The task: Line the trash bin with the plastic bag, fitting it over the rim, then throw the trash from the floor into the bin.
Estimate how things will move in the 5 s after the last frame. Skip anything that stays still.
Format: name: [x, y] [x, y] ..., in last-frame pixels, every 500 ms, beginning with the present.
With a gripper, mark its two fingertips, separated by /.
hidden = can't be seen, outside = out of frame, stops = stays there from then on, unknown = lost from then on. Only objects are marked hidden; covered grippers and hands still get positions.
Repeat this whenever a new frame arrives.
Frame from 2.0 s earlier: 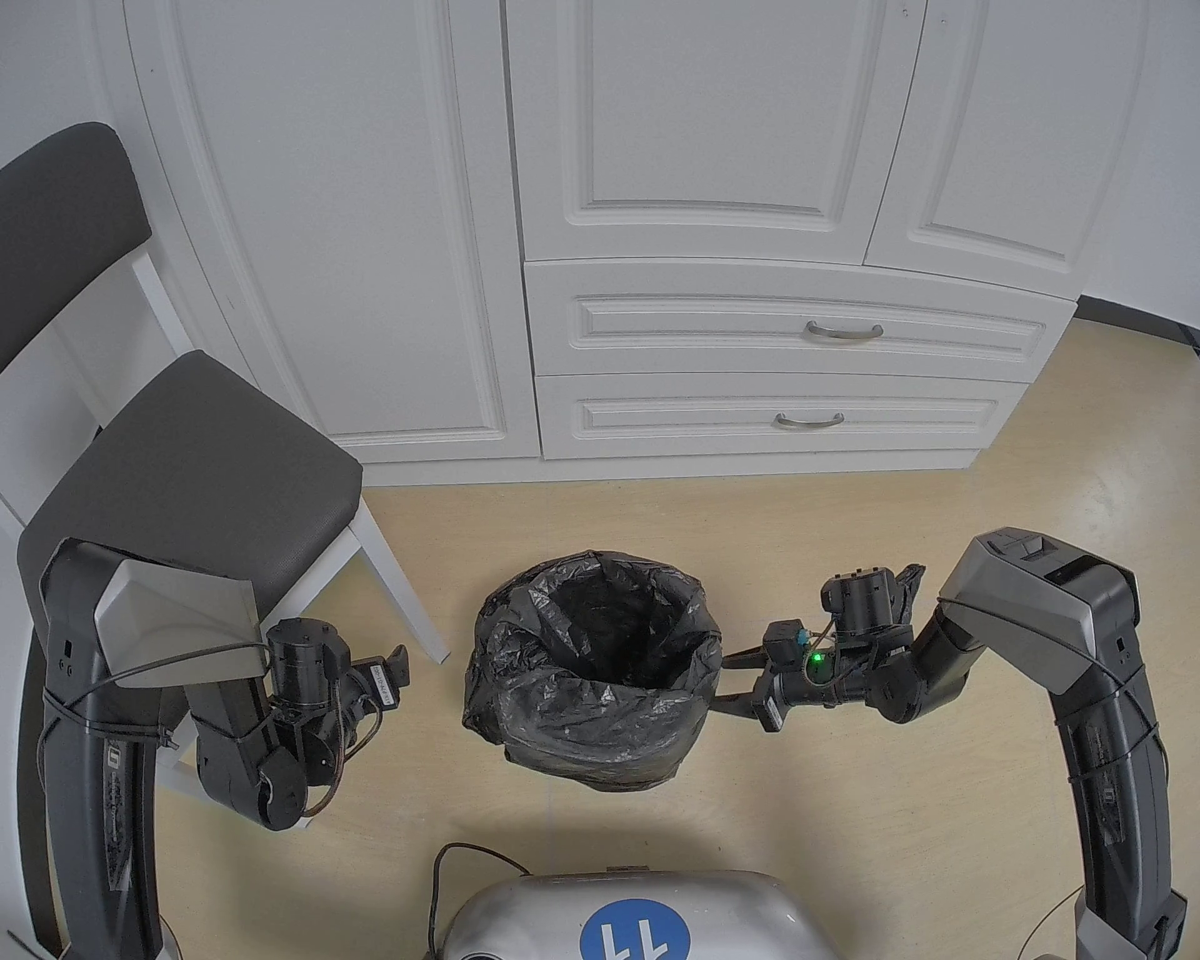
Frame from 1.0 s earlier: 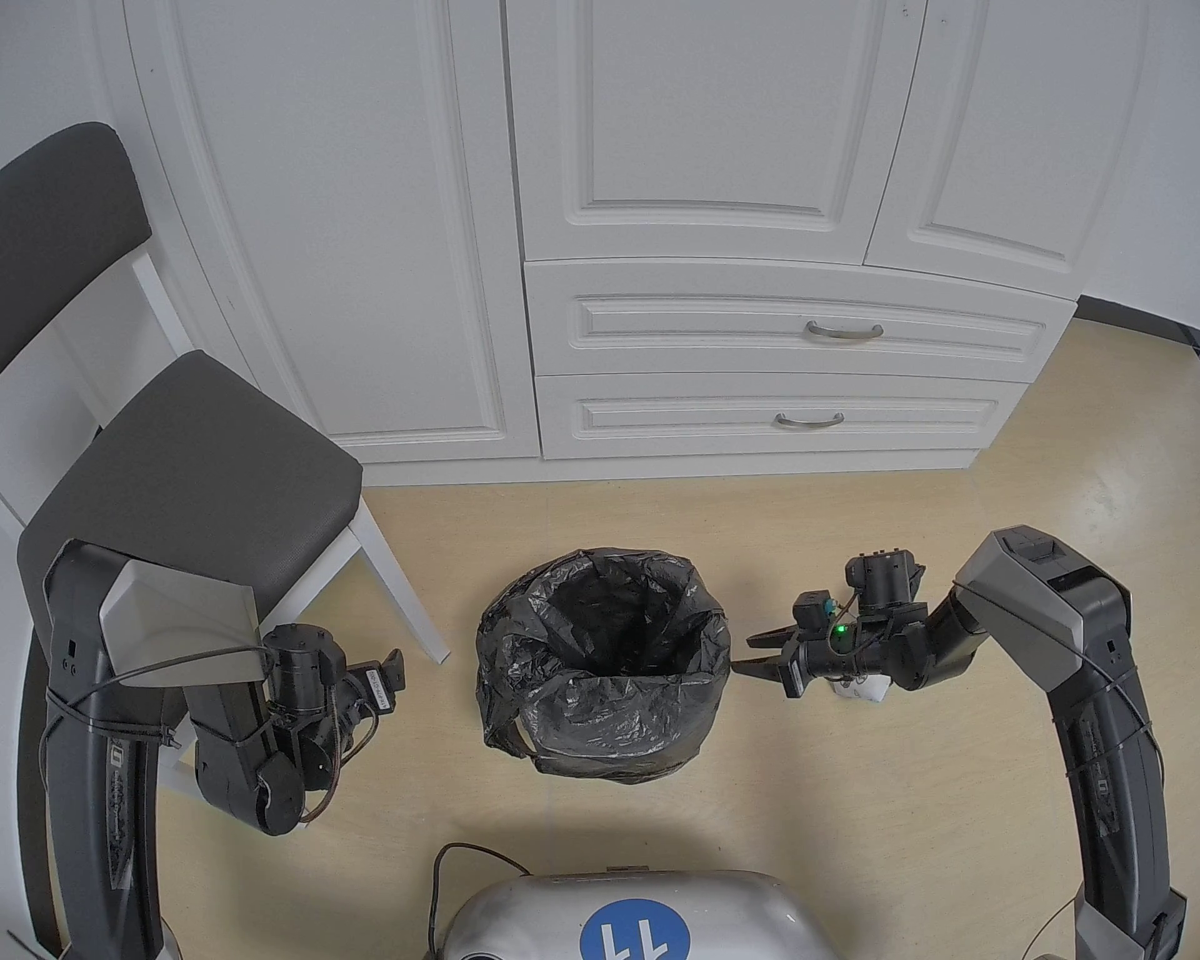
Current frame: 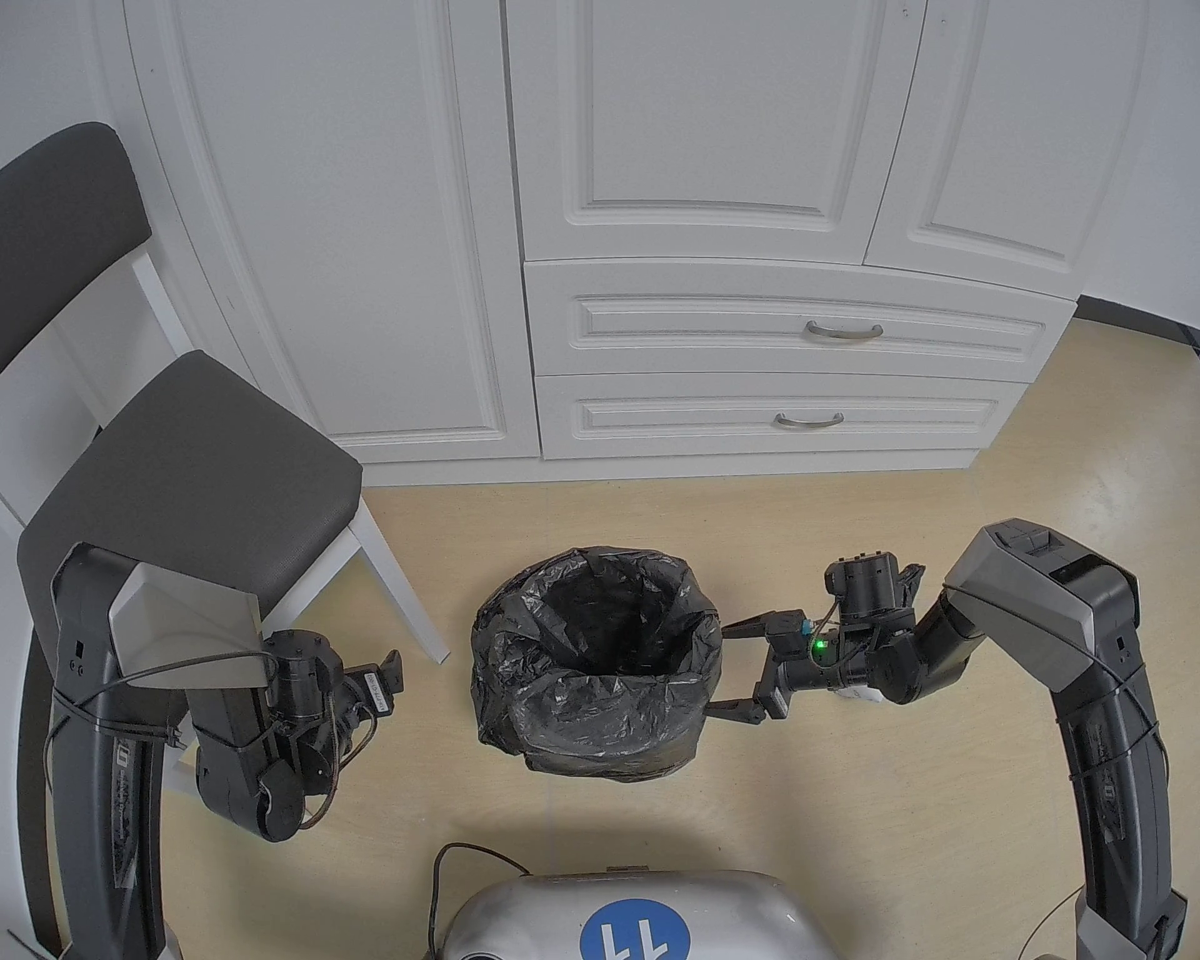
robot's left gripper: [318, 672]/[394, 657] [319, 675]/[395, 662] [318, 675]/[394, 662] [320, 675]/[396, 663] [339, 676]/[419, 668] [364, 681]/[447, 677] [390, 671]/[471, 666] [419, 663]/[495, 660] [420, 640]/[494, 637] [426, 670]/[504, 672] [435, 686]/[515, 690]
robot's right gripper: [699, 706]/[720, 636] [683, 726]/[700, 660] [700, 677]/[701, 674] [720, 640]/[721, 636] [717, 652]/[718, 649] [715, 653]/[716, 651] [712, 648]/[713, 646] [712, 649]/[713, 647] [713, 647]/[714, 645] [723, 641]/[725, 639] [730, 624]/[731, 622]

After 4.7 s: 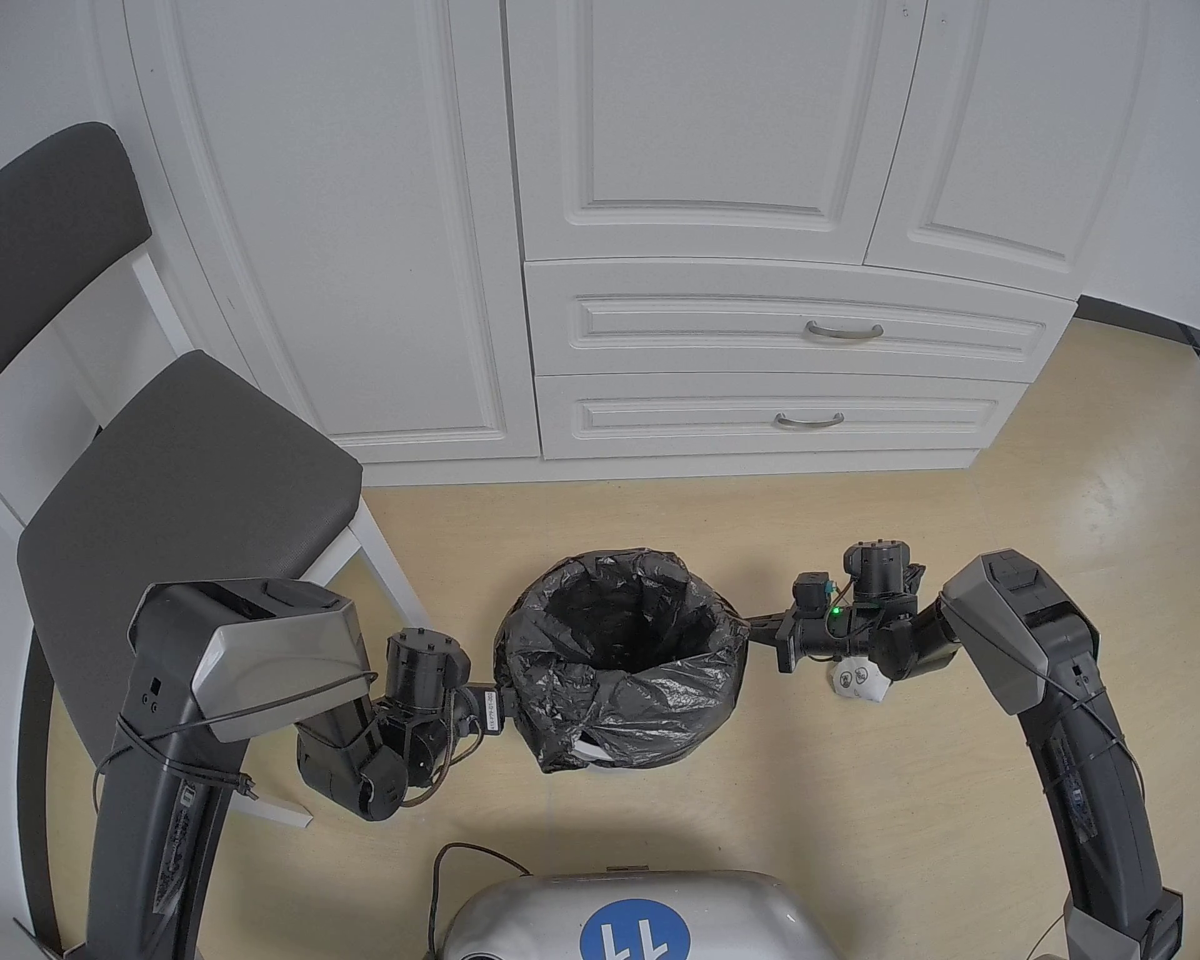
black plastic bin liner: [621, 660] [616, 668] [611, 677] stops
round trash bin: [621, 664] [616, 670] [611, 677] stops
robot's left gripper: [433, 680]/[513, 684] [433, 687]/[514, 692] [435, 691]/[521, 708] [437, 667]/[529, 699] [387, 594]/[478, 629] [362, 569]/[452, 603] stops
robot's right gripper: [730, 629]/[732, 627] [725, 640]/[738, 621] [755, 658]/[789, 619] [742, 598]/[809, 559] [617, 598]/[707, 557] [602, 638]/[606, 637] [586, 667]/[590, 666] [666, 752]/[670, 750] [617, 680]/[621, 679] [687, 684]/[692, 683] [721, 644]/[726, 643]

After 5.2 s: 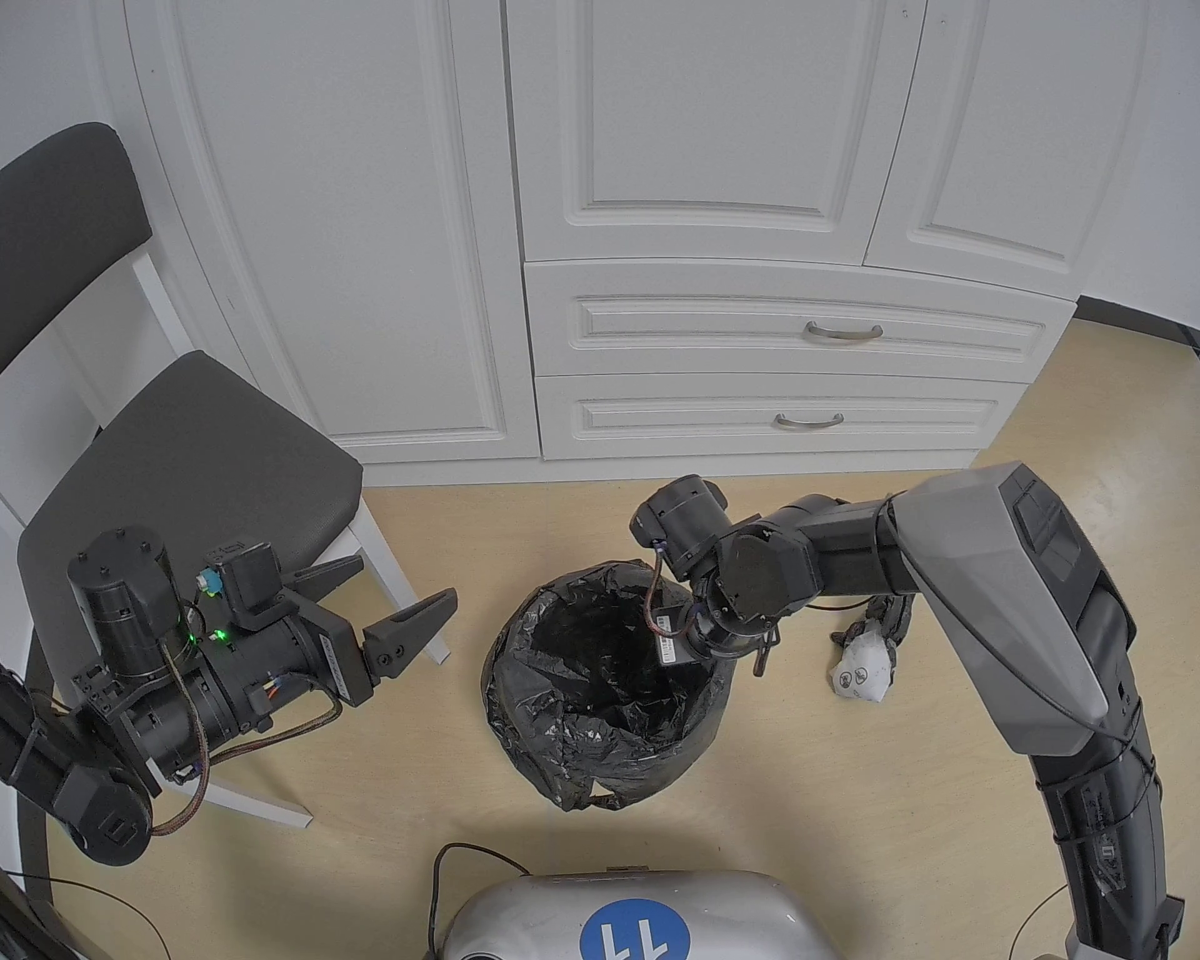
robot's left gripper: [360, 566]/[449, 599] [359, 566]/[449, 598] [359, 568]/[448, 599] [359, 567]/[448, 598] [355, 561]/[445, 593] [350, 556]/[440, 588] [346, 553]/[435, 584] [304, 531]/[399, 556] [229, 522]/[331, 542] [168, 480]/[269, 492] [148, 464]/[250, 474]
robot's right gripper: [698, 643]/[702, 642] [648, 650]/[653, 649] [694, 625]/[698, 625] [622, 643]/[627, 643] [557, 692]/[562, 691] [532, 694]/[537, 693] [589, 692]/[673, 671] [759, 595]/[859, 575] [940, 526]/[1033, 492] [964, 538]/[1038, 518] [915, 557]/[974, 575]

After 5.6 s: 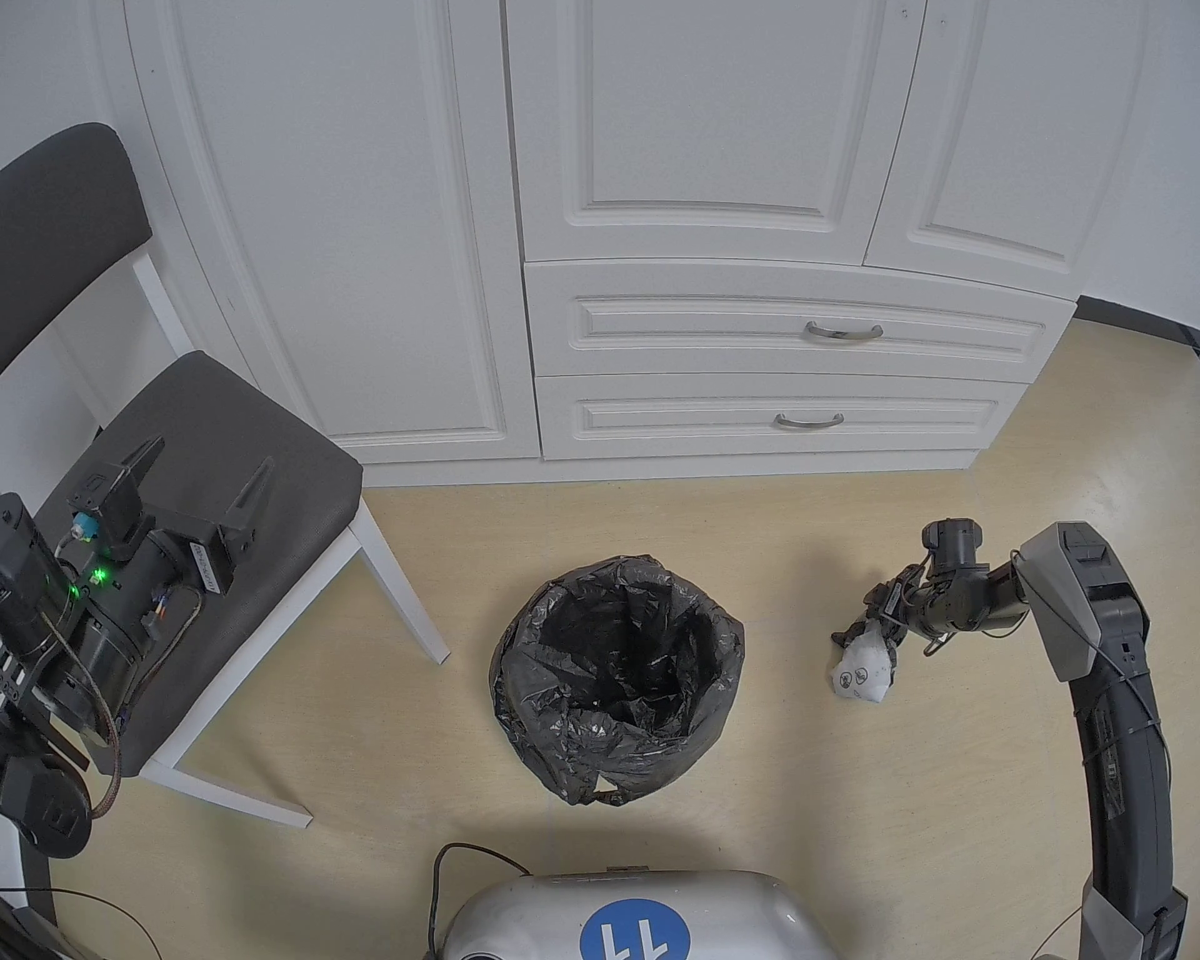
crumpled black and white trash: [876, 636] [876, 636] [876, 636] [876, 635] [881, 629] [885, 624] [866, 598] [857, 585] [848, 573] [801, 546] [680, 557]
robot's left gripper: [162, 445]/[267, 468] [149, 437]/[253, 457] [132, 423]/[236, 440] [129, 422]/[232, 439] [128, 423]/[233, 443] [127, 423]/[232, 443] [130, 427]/[235, 450] [138, 442]/[244, 470] [127, 427]/[233, 453] [76, 382]/[183, 402] [14, 340]/[120, 352]
robot's right gripper: [871, 601]/[922, 628] [864, 623]/[915, 647] [862, 632]/[915, 650] [861, 636]/[914, 655] [886, 649]/[890, 650] [883, 631]/[887, 633] [865, 600]/[869, 601] [854, 606]/[858, 606] [851, 561]/[855, 561] [799, 553]/[804, 551] [672, 558]/[678, 557]

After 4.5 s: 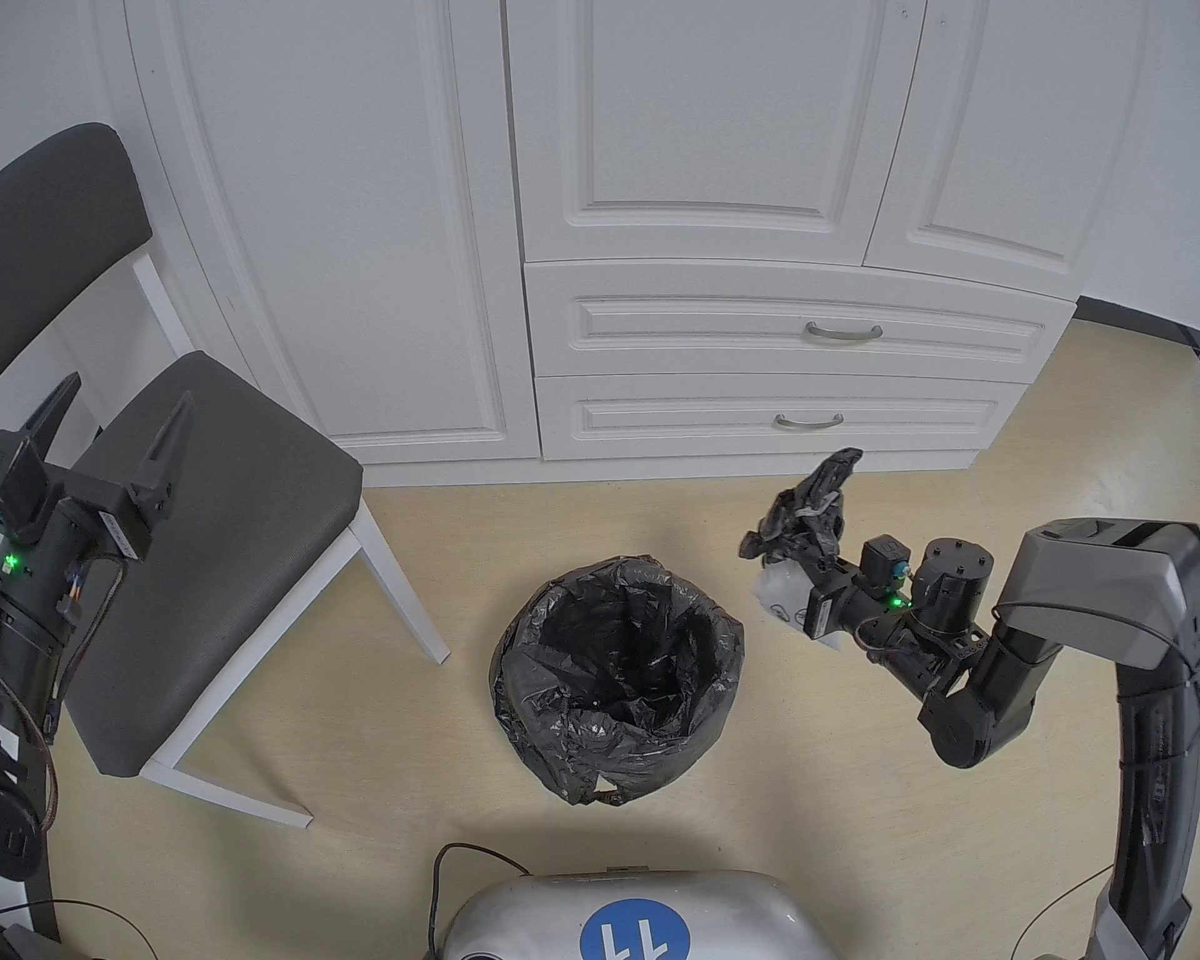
crumpled black and white trash: [801, 546] [680, 557] [648, 570] [638, 584] [624, 611] [604, 658] [606, 663] [646, 635] [649, 645] [635, 648] [621, 651]
robot's left gripper: [76, 382]/[183, 402] [14, 340]/[120, 352] outside/[96, 344] [1, 353]/[101, 359] [1, 352]/[100, 358] stops
robot's right gripper: [799, 553]/[804, 551] [672, 558]/[678, 557] [618, 572]/[624, 573] [626, 580]/[631, 582] [626, 617]/[632, 617] [610, 658]/[616, 658] [597, 661]/[603, 661] [646, 638]/[652, 637] [660, 647]/[665, 646] [627, 623]/[633, 622] [597, 633]/[662, 628]

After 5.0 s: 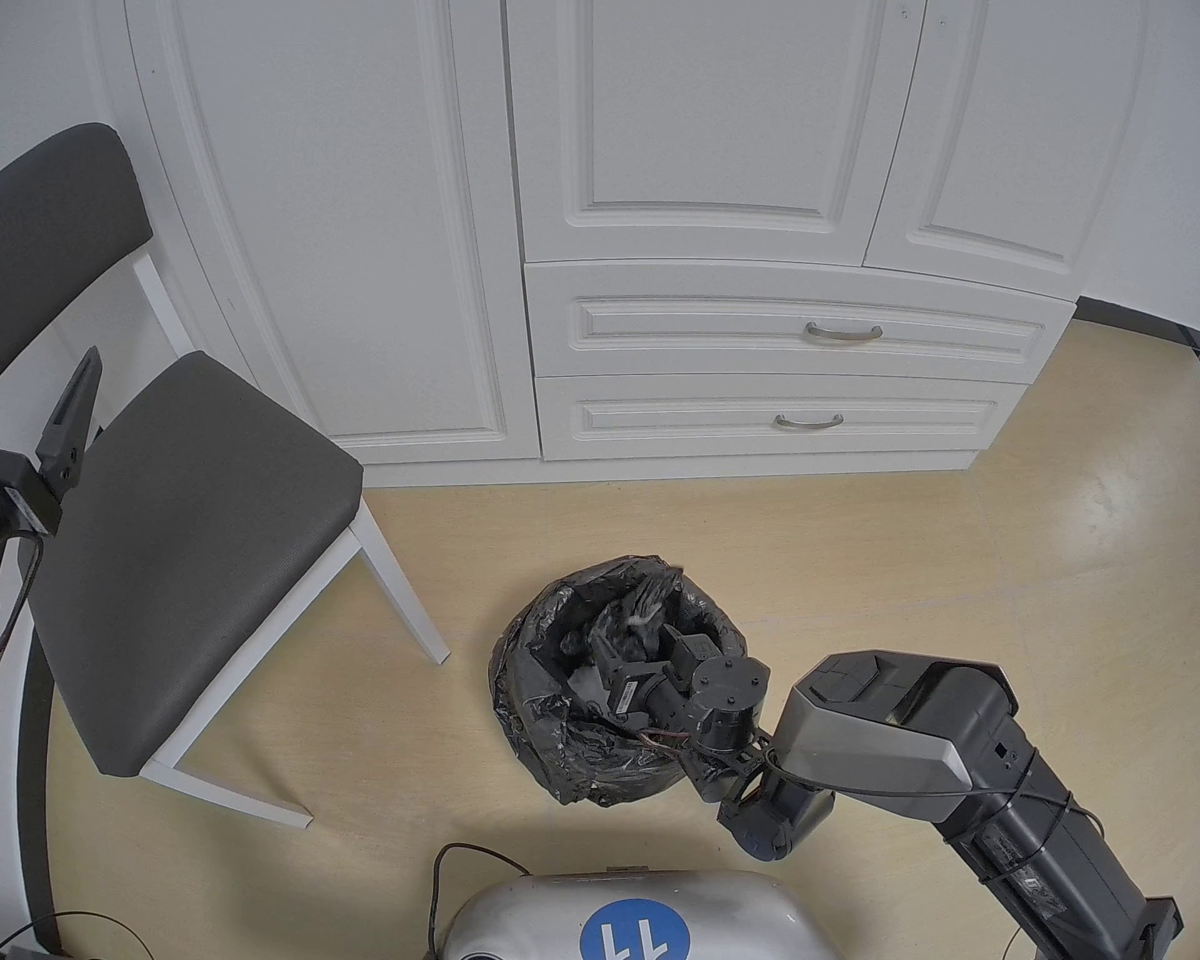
crumpled black and white trash: [621, 651] [619, 664] [617, 677] stops
robot's left gripper: outside/[91, 359] outside/[90, 358] outside/[100, 371] [29, 396]/[131, 416] outside/[76, 445] outside/[19, 538] outside outside [56, 811]/[144, 856] stops
robot's right gripper: [597, 633]/[662, 628] [591, 626]/[672, 620] [645, 600]/[736, 575] [818, 528]/[912, 492] [1018, 422]/[1106, 411] [1173, 510]/outside outside/[640, 139] outside [1199, 736]/outside [1154, 781]/outside [1121, 814]/[1181, 766]

